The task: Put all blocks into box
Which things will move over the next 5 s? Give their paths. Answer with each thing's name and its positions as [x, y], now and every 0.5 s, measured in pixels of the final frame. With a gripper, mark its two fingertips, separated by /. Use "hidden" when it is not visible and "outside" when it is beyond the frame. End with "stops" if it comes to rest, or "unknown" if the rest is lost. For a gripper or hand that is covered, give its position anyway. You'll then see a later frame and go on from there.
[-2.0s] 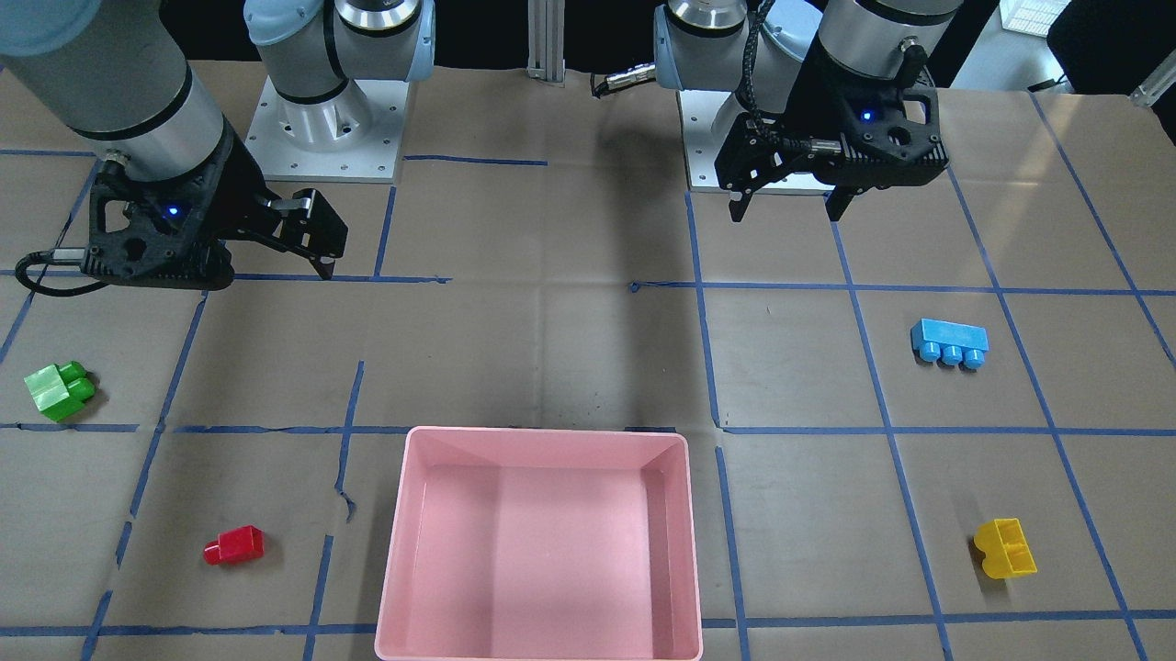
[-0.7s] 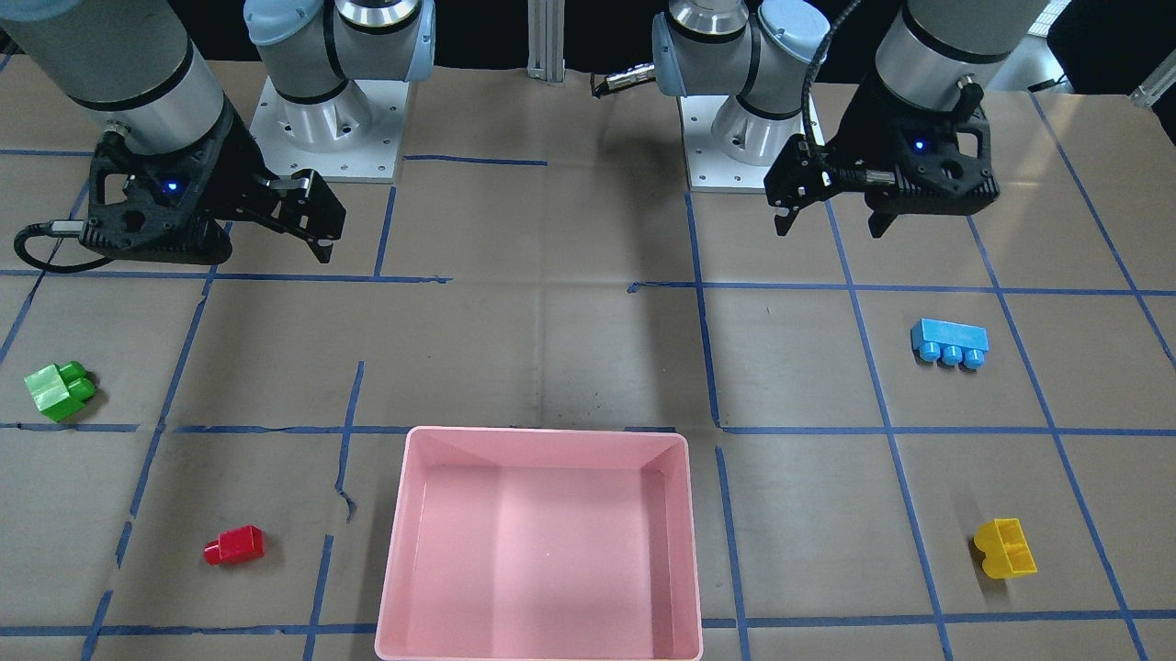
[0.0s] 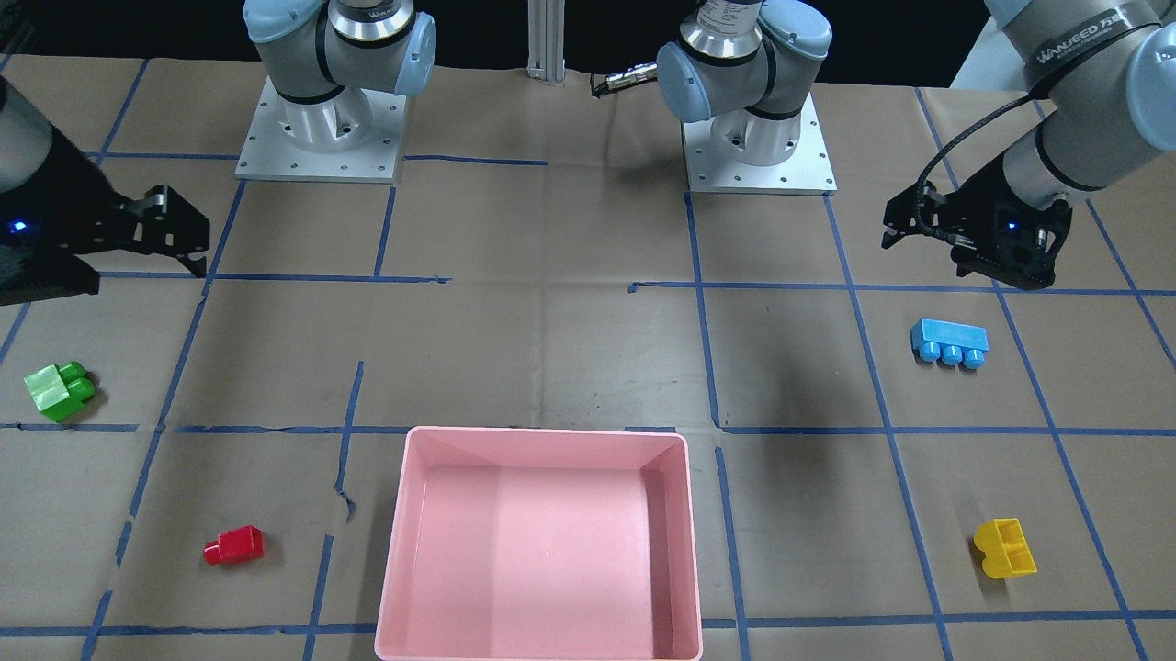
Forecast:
green block: [61, 389] [61, 389] [61, 389] [61, 389] [61, 389] [63, 389] [64, 389] [66, 389] [37, 388] [24, 377] [20, 362]
robot's left gripper: [958, 270]/[890, 243] [990, 298]/[942, 250] [997, 319]/[976, 264] [984, 340]/[977, 288] [968, 346]/[963, 296] [961, 352]/[957, 302] [954, 358]/[950, 309] [949, 357]/[945, 308] [948, 363]/[944, 315] [952, 358]/[949, 329] [971, 352]/[970, 348]
robot's right gripper: [205, 273]/[106, 288] [55, 293]/outside outside [48, 345]/outside [81, 358]/[15, 401] [94, 368]/[30, 408] [105, 367]/[44, 406] [96, 373]/[50, 403] [68, 374]/[22, 402] [20, 358]/outside [34, 340]/outside

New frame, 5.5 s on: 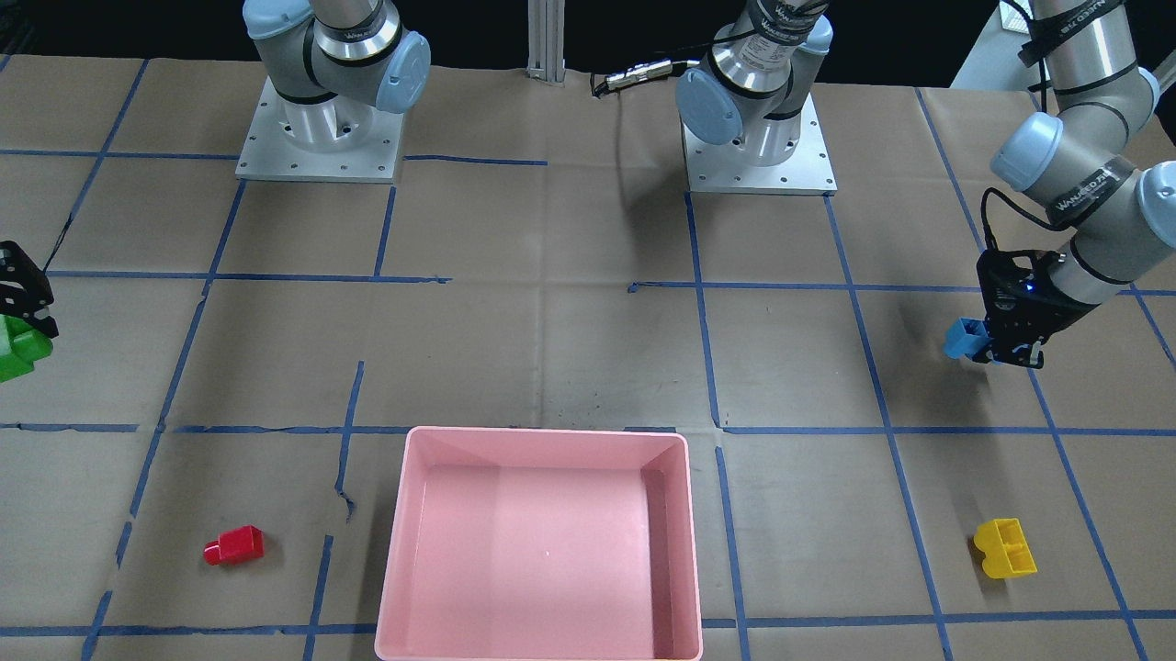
green block: [15, 347] [53, 348] [70, 349] [77, 349] [100, 351] [155, 358] [211, 365] [374, 416] [443, 449] [465, 473] [487, 497]
blue block: [978, 340] [940, 403] hidden hidden hidden hidden [594, 494] stops
robot's left gripper: [980, 369]/[978, 365] [957, 419]/[955, 413] [828, 493]/[825, 486] [687, 505]/[683, 499] [645, 519]/[636, 503] [702, 537]/[656, 471] [911, 533]/[837, 479] [1039, 515]/[963, 484] [1058, 534]/[983, 515] [1033, 545]/[969, 529] [1012, 543]/[982, 536]
robot's right gripper: [73, 337]/[5, 364] [111, 341]/[43, 364] [127, 338]/[60, 357] [133, 340]/[66, 354] [136, 342]/[70, 353] [146, 344]/[81, 355] [259, 361]/[195, 369] [422, 397]/[362, 401] [490, 458]/[436, 461] [527, 480]/[476, 482] [557, 494]/[479, 499]

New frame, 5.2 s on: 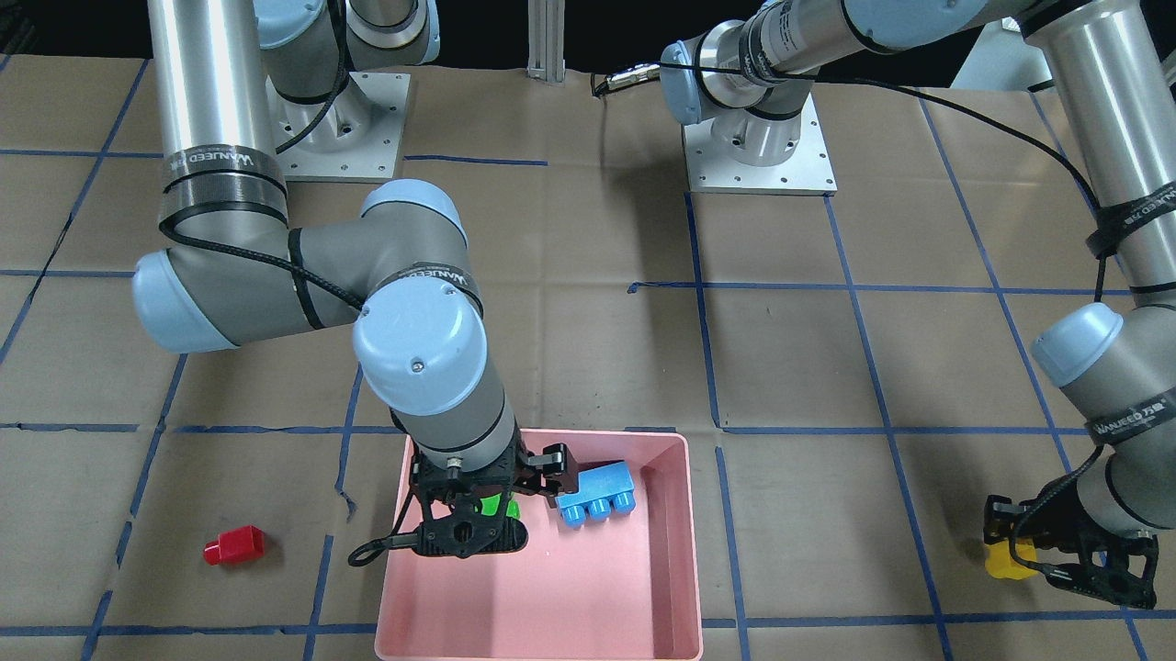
yellow block: [1011, 549] [858, 547] [702, 528] [590, 496] [584, 507] [611, 526] [626, 546] [641, 566] stops
red block: [235, 545] [235, 545] [235, 545] [235, 545] [235, 545] [235, 545] [235, 545] [235, 545] [227, 549] [219, 553] [271, 551]
robot's left gripper: [1017, 542]/[991, 535] [925, 542]/[897, 529] [703, 527]/[681, 505] [596, 505]/[578, 480] [610, 514]/[567, 454] [651, 465]/[598, 400] [671, 420]/[614, 356] [722, 320]/[648, 269] [764, 252]/[679, 232] [837, 226]/[748, 228] [871, 221]/[782, 227]
robot's right gripper: [553, 498]/[472, 503] [440, 516]/[353, 525] [291, 525]/[204, 545] [260, 525]/[178, 542] [255, 546]/[185, 525] [246, 569]/[193, 524] [261, 559]/[212, 513] [261, 553]/[222, 517] [253, 546]/[233, 528] stops

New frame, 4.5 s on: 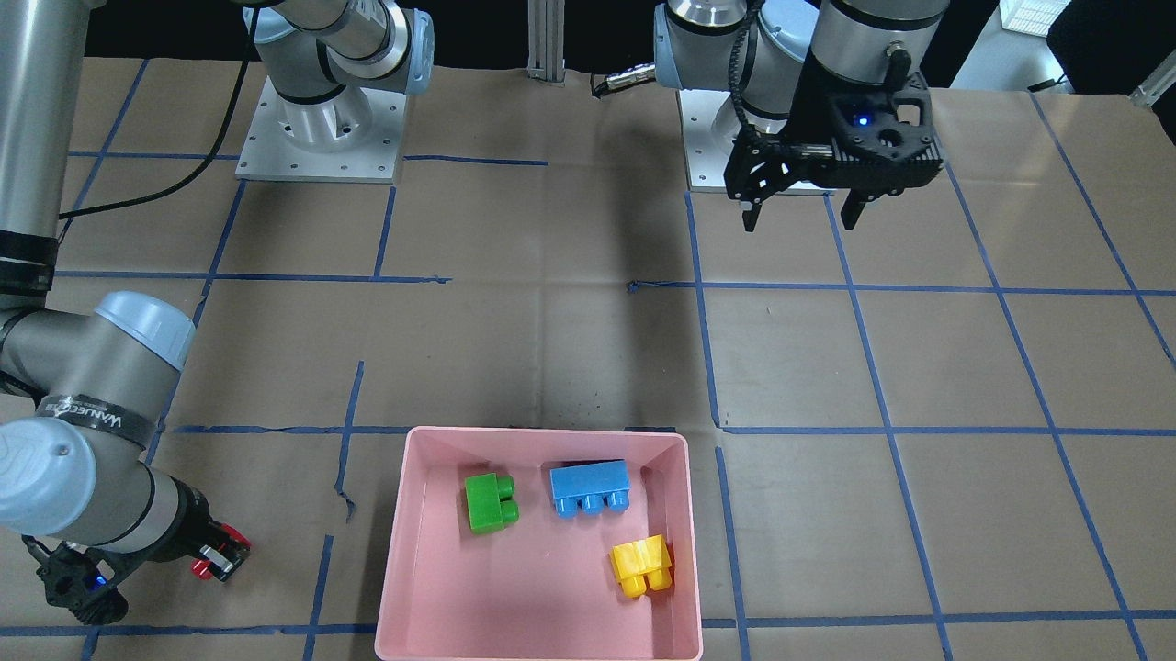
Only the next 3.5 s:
red block: [219, 553] [271, 551] [323, 549] [385, 575] [447, 601] [489, 619] stops
robot's left gripper: [837, 226]/[748, 228] [871, 221]/[782, 227] stops
robot's right gripper: [244, 552]/[226, 534] [248, 551]/[227, 534] [390, 543]/[362, 531] [479, 573]/[450, 565] [502, 591]/[466, 581] [509, 574]/[438, 554] [457, 477]/[371, 456] [364, 362]/[274, 346]

